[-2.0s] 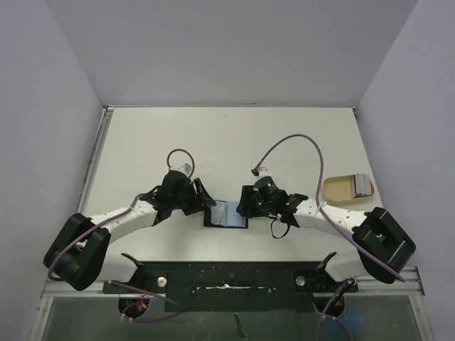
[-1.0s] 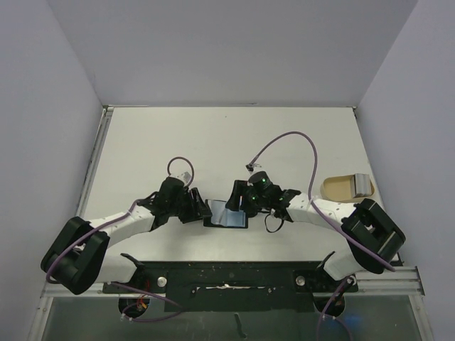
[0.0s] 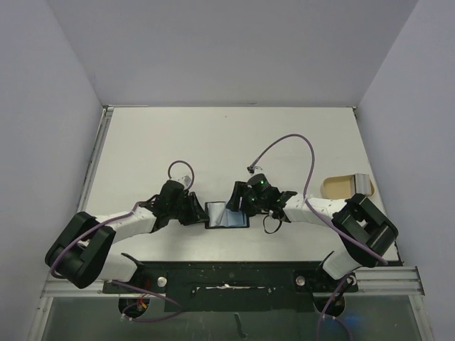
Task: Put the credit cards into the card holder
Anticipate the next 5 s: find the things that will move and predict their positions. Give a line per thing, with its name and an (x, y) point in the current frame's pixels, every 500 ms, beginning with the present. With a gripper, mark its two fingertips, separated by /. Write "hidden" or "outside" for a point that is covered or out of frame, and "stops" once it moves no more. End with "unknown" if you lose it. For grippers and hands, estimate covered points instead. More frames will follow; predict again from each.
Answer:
robot's left gripper: (206, 219)/(209, 218) (207, 218)/(210, 217) (208, 219)/(211, 218) (207, 218)/(210, 217) (205, 212)/(210, 210) (214, 210)/(218, 208) (216, 213)/(220, 212) stops
robot's right gripper: (227, 207)/(239, 208) (221, 206)/(232, 208) (213, 205)/(223, 207) (206, 206)/(214, 209) (216, 201)/(224, 202) (263, 167)/(276, 166) (329, 164)/(344, 165) (347, 176)/(363, 176) (350, 182)/(364, 181) (355, 183)/(364, 182) (357, 181)/(360, 181)

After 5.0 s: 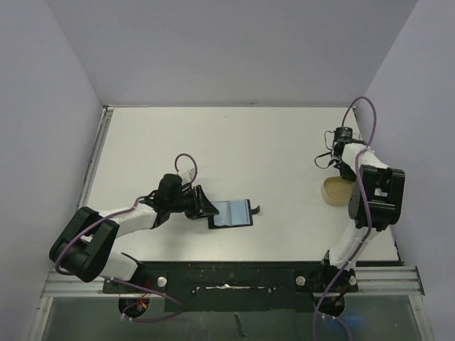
grey card with black stripe: hidden hidden hidden (261, 187) (245, 195) (240, 203) (241, 206) (237, 209) (231, 212) stops
robot's left gripper: (215, 214)/(219, 212) (215, 214)/(219, 212) (215, 213)/(218, 212) (221, 208)/(221, 208) (214, 216)/(214, 216) (213, 218)/(213, 218) (213, 217)/(213, 217) (211, 218)/(211, 218) (211, 218)/(211, 218) (210, 218)/(212, 217) (201, 219)/(205, 217)
robot's right gripper: (357, 182)/(361, 181) (349, 178)/(349, 178) (318, 166)/(318, 166) (272, 174)/(272, 174) (246, 190)/(246, 190) (243, 199)/(243, 199) (245, 200)/(245, 200) (242, 204)/(242, 204) (237, 208)/(237, 208) stops

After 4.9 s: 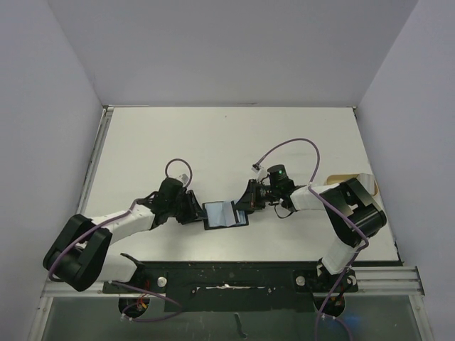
robot's right gripper: (234, 208)/(234, 208) (232, 208)/(232, 208) (230, 209)/(230, 209) (232, 206)/(232, 206) (233, 205)/(233, 205) (232, 207)/(232, 207) (229, 208)/(229, 208) (227, 207)/(231, 208) (226, 206)/(233, 207) (228, 207)/(237, 207) (220, 207)/(229, 208)

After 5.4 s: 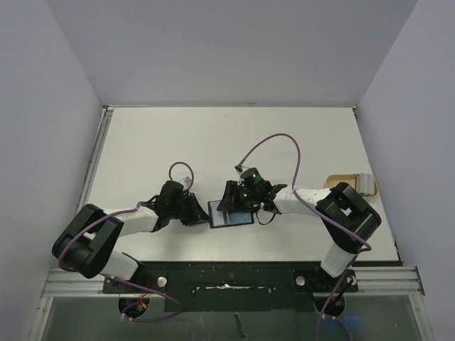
robot's left gripper: (210, 219)/(211, 219) (207, 219)/(208, 219) (207, 215)/(209, 214) (205, 215)/(211, 213) (207, 202)/(218, 202) (204, 207)/(215, 208) stops
robot's right gripper: (218, 210)/(226, 211) (223, 211)/(231, 212) (230, 210)/(239, 210) (246, 196)/(257, 196) (312, 171)/(325, 172) (344, 179)/(359, 180) (352, 185)/(365, 185) (360, 187)/(370, 187) (363, 184)/(369, 184) (356, 181)/(356, 181) (336, 171)/(336, 171)

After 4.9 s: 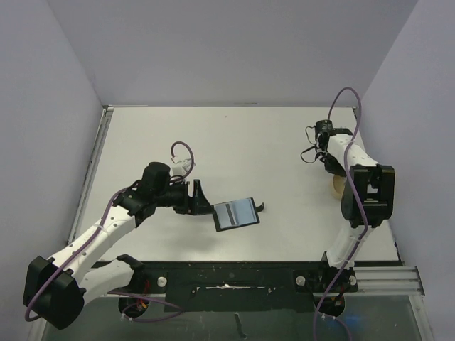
grey card with black stripe: hidden (303, 170) (253, 177) (225, 185) (222, 187) (219, 188) (218, 190) (217, 191) (215, 193) (214, 196) (214, 204)
robot's left gripper: (202, 209)/(214, 210) (197, 204)/(209, 204) (202, 200)/(208, 197) (207, 186)/(210, 184) (208, 184)/(209, 183) (209, 186)/(211, 184) (208, 190)/(210, 186) (208, 192)/(210, 189) (210, 192)/(210, 192) (207, 194)/(207, 194) (210, 205)/(210, 205)
robot's right gripper: (343, 176)/(343, 176) (305, 161)/(305, 161) (250, 177)/(250, 177) (226, 186)/(226, 186) (221, 187)/(221, 187) (222, 190)/(222, 190) (222, 192)/(222, 192) (222, 193)/(222, 193) (220, 194)/(220, 194) (229, 193)/(237, 193) (251, 200)/(262, 199)

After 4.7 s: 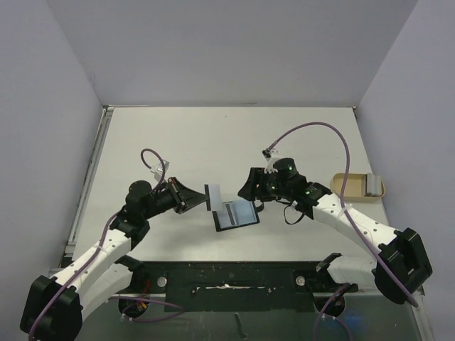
black card holder with blue sleeves: (235, 215) (235, 215) (234, 215) (226, 216) (216, 219) (214, 220) stops
grey card with black stripe: (213, 198) (214, 207) (215, 214) (215, 213) (212, 215) (209, 217) (208, 219) (207, 219) (208, 218) (210, 218) (213, 218)
robot's left gripper: (208, 197)/(208, 197) (212, 209)/(212, 209) (217, 214)/(217, 214) (209, 210)/(209, 210) (208, 213)/(208, 213) (204, 215)/(204, 215) (204, 219)/(204, 219) (204, 218)/(204, 218) (203, 217)/(203, 217) (206, 216)/(206, 216) (208, 217)/(208, 217)
robot's right gripper: (239, 193)/(249, 193) (252, 202)/(263, 201) (254, 208)/(261, 207) (248, 212)/(249, 211) (238, 215)/(239, 215) stops

